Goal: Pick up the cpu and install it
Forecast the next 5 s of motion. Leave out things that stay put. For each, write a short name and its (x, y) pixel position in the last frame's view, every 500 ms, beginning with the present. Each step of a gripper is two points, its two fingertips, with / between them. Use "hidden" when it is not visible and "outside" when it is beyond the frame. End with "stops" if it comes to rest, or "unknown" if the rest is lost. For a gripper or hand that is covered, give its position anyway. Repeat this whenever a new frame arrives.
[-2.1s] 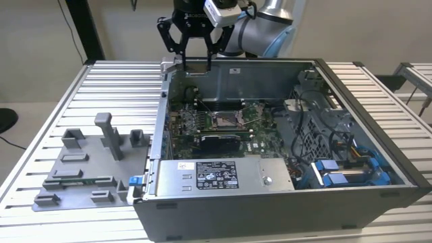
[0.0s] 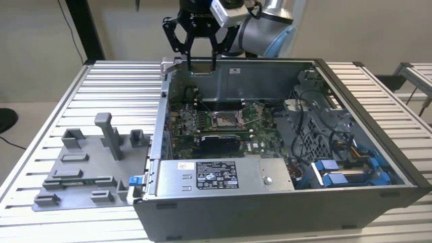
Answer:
square CPU chip: (201, 68) (208, 68) (215, 69) (219, 69) stops
gripper: (202, 69)/(202, 69) (207, 69)/(207, 69) (213, 70)/(213, 70) (220, 71)/(220, 71) stops

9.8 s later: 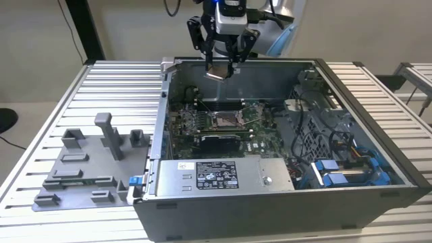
gripper: (219, 73)/(219, 73) (220, 73)/(220, 73) (220, 73)/(220, 73) (221, 74)/(221, 74) (221, 74)/(221, 74) (221, 74)/(221, 74) (221, 74)/(221, 74) (223, 74)/(223, 74) (226, 74)/(226, 74) stops

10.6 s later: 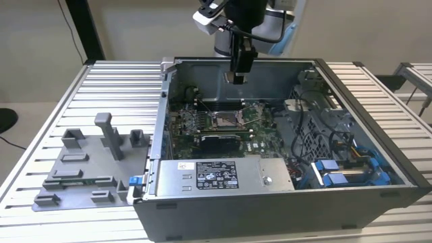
square CPU chip: (236, 78) (236, 78) (236, 78) (236, 78) (236, 80) (236, 82) (235, 84) (235, 88) (234, 90) stops
gripper: (236, 78)/(236, 78) (236, 78)/(236, 78) (236, 78)/(236, 78) (236, 79)/(236, 79) (236, 80)/(236, 80) (235, 82)/(235, 82) (235, 85)/(235, 85) (234, 88)/(234, 88) (234, 90)/(234, 90) stops

